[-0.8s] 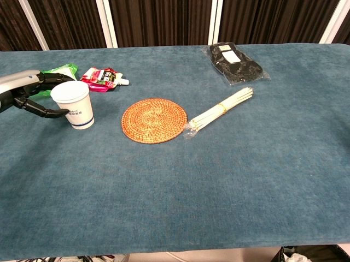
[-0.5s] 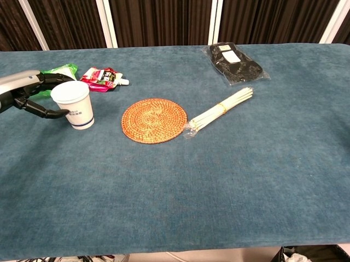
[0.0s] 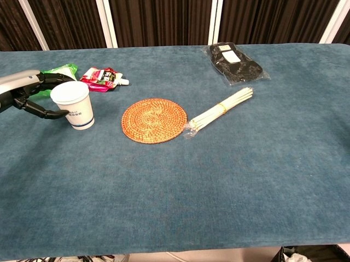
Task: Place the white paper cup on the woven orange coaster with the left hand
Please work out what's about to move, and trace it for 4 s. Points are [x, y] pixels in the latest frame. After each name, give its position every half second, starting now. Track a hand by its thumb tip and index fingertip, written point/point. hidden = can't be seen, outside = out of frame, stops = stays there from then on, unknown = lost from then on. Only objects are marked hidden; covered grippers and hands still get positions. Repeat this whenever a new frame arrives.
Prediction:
white paper cup: [74, 105] [74, 105] [76, 99] [109, 88] [133, 89] [145, 98] [149, 101] stops
left robot hand: [69, 112]/[78, 83] [69, 112]/[78, 83] [70, 107]/[79, 77] [102, 94]/[111, 64] [127, 95]/[136, 65] [140, 105]/[147, 75] [139, 115]/[151, 75] [119, 105]/[136, 58] outside

